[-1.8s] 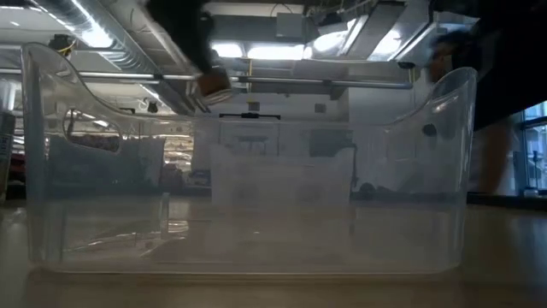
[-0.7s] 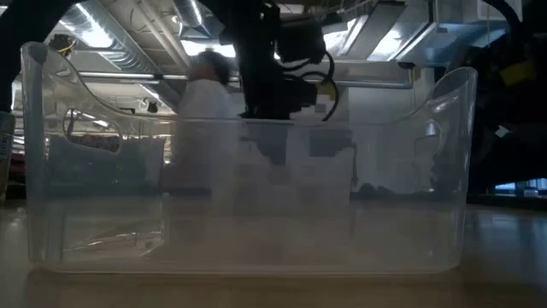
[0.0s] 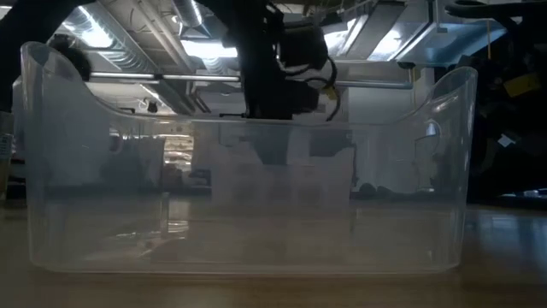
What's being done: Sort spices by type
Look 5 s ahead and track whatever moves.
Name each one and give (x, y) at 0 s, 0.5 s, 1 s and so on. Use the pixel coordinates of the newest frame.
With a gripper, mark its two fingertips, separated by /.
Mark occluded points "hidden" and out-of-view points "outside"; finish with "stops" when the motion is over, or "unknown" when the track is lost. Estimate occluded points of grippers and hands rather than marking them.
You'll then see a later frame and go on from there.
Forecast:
robot's left gripper: (274, 172)/(280, 175) (239, 116)/(243, 115) (141, 87)/(145, 84) (121, 106)/(123, 105) (159, 129)/(159, 125) (177, 135)/(177, 132) (178, 136)/(180, 129) (180, 136)/(179, 129) (132, 132)/(121, 129) (64, 95)/(31, 90) (36, 85)/outside
robot's right gripper: (450, 194)/(440, 174) (449, 193)/(439, 174) (446, 191)/(437, 172) (439, 190)/(432, 171) (439, 190)/(432, 171) (437, 188)/(431, 169) (437, 188)/(431, 169) (437, 188)/(431, 169) (436, 187)/(430, 168) (433, 185)/(427, 167) (432, 185)/(427, 167)

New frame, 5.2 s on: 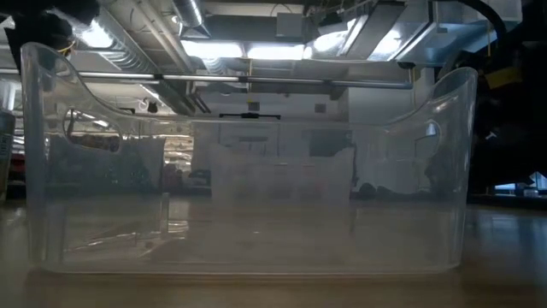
tall spice jar with gold lid: (2, 157) (2, 157) (2, 157) hidden hidden (31, 124) (87, 112) (149, 86) (174, 43) (183, 50) (182, 110)
robot's left gripper: (34, 86)/outside (17, 106)/outside (12, 124)/outside (8, 129)/outside outside outside (96, 98)/(94, 92) (151, 86)/(149, 68) (186, 40)/(175, 13) (201, 36)/outside (201, 98)/(177, 80)

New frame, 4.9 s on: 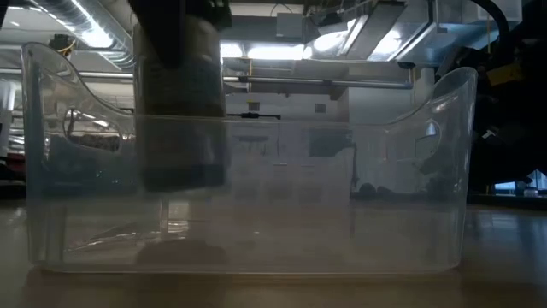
tall spice jar with gold lid: (180, 104) (187, 133) (191, 131) (192, 135) stops
robot's left gripper: (203, 90)/(179, 69) (206, 110)/(180, 96) (211, 109)/(187, 94) (210, 109)/(188, 93) (215, 109)/(191, 86) (223, 89)/(201, 59) (201, 23)/outside outside outside outside outside

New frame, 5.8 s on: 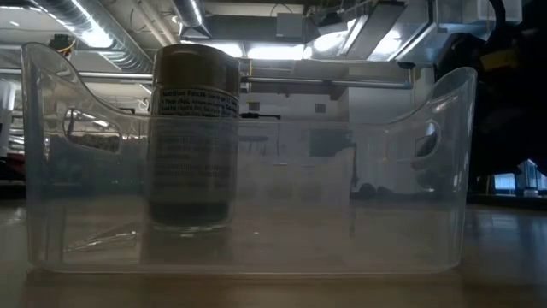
robot's left gripper: outside outside outside outside outside outside (58, 102)/(34, 95) (181, 88)/(179, 83) (233, 96)/(236, 97) (269, 114)/(272, 119) (280, 147)/(278, 155)
robot's right gripper: (417, 174)/(413, 159) (414, 172)/(411, 157) (414, 172)/(411, 157) (414, 172)/(411, 157) (413, 171)/(410, 156) (413, 171)/(410, 155) (412, 169)/(408, 153) (403, 166)/(398, 145) (384, 174)/(382, 153) (379, 179)/(379, 159) (379, 180)/(379, 161)

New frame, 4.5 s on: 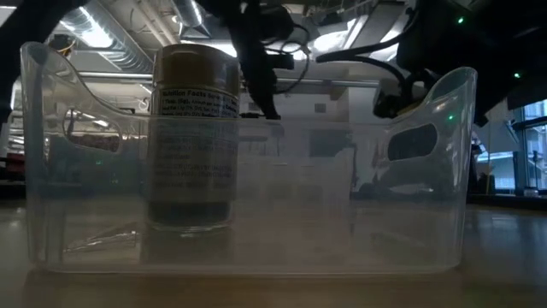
robot's left gripper: (269, 114)/(272, 119) (280, 147)/(278, 155) (275, 156)/(272, 165) (275, 160)/(272, 172) (277, 152)/(272, 165) (271, 154)/(267, 164) (266, 99)/(265, 102) (226, 45)/(221, 31) outside outside outside
robot's right gripper: (379, 179)/(379, 159) (379, 180)/(379, 161) (379, 180)/(380, 161) (381, 181)/(380, 162) (382, 182)/(381, 163) (382, 182)/(381, 163) (385, 188)/(383, 168) (387, 192)/(384, 173) (369, 184)/(369, 167) (363, 181)/(365, 165) (349, 171)/(354, 158)

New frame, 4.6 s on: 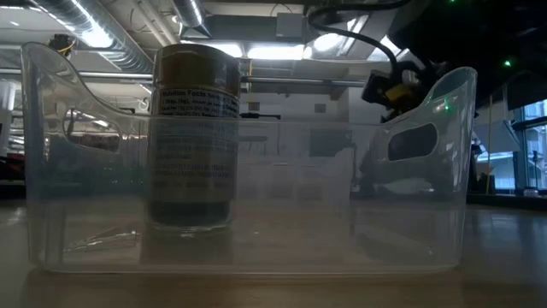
dark spice bottle: hidden hidden hidden hidden hidden hidden hidden hidden hidden (202, 1) (252, 2)
robot's right gripper: (360, 179)/(363, 164) (349, 171)/(354, 158) (349, 171)/(354, 158) (344, 167)/(349, 155) (344, 167)/(349, 155) (340, 163)/(345, 152) stops

